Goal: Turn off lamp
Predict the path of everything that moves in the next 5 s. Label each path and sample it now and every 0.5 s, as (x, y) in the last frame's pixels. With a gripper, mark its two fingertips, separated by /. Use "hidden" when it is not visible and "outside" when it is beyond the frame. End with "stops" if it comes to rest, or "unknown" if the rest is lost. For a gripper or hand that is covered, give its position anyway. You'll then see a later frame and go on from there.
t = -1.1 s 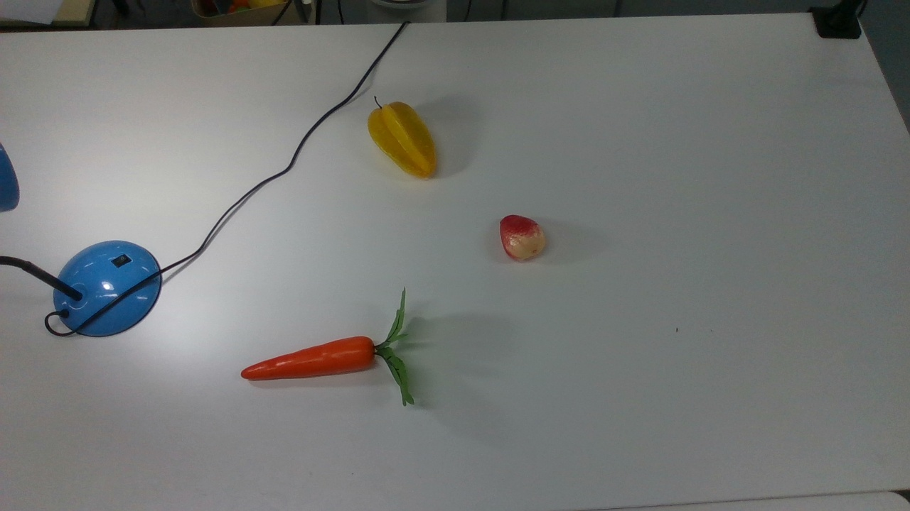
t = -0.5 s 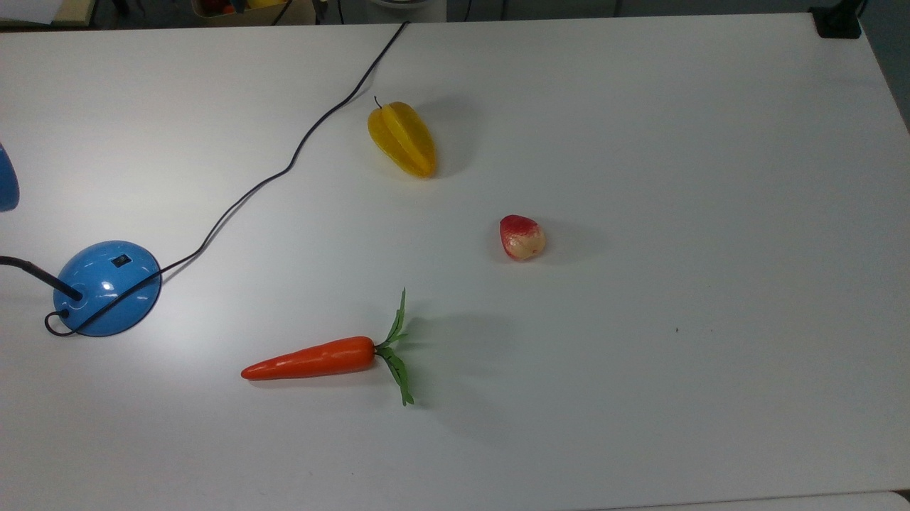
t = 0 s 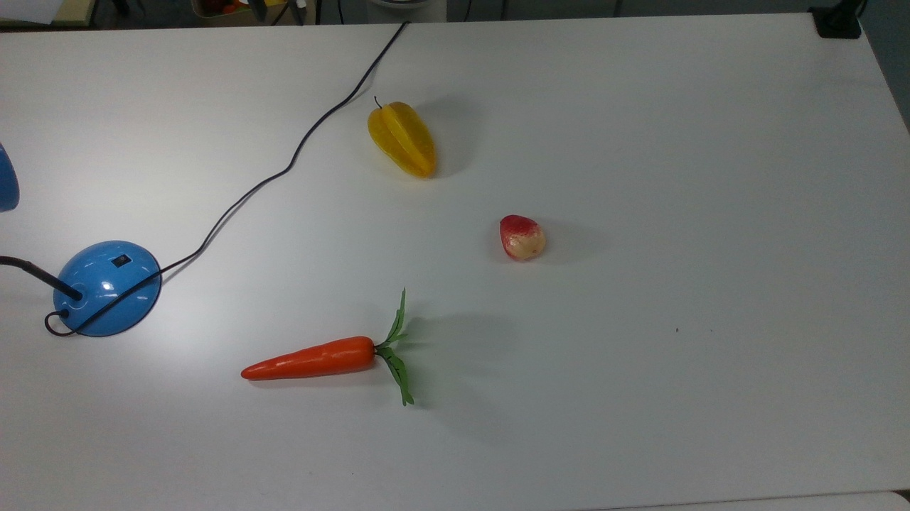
gripper: (260, 19)/(298, 21) (264, 30)/(265, 30) (235, 72)/(236, 72) (192, 128)/(192, 128) (147, 182)/(147, 182) (117, 236)/(117, 237) (112, 259)/(113, 260) (118, 263)/(119, 264) (127, 266)/(127, 266) (135, 260)/(136, 260) (216, 192)/(216, 192)

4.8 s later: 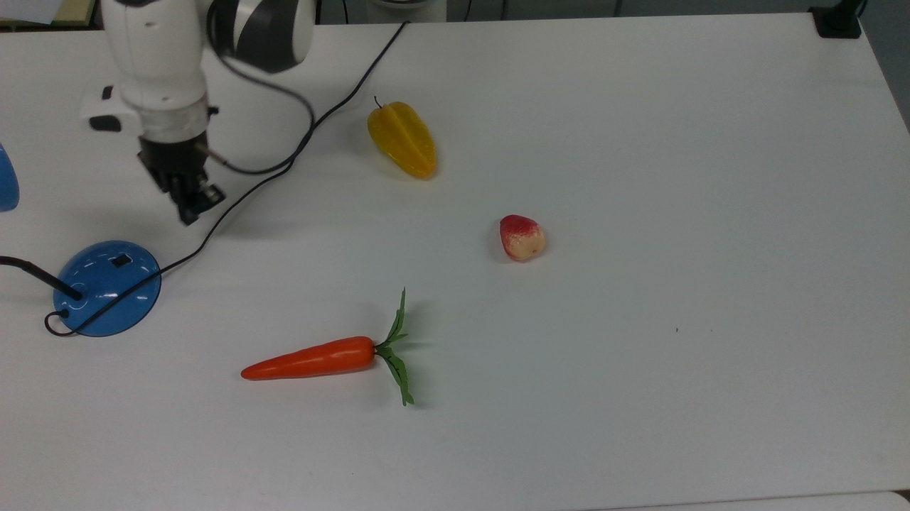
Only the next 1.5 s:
gripper: (187, 229)/(187, 229) (267, 110)/(267, 110) (276, 25)/(292, 26) (237, 11)/(295, 14)

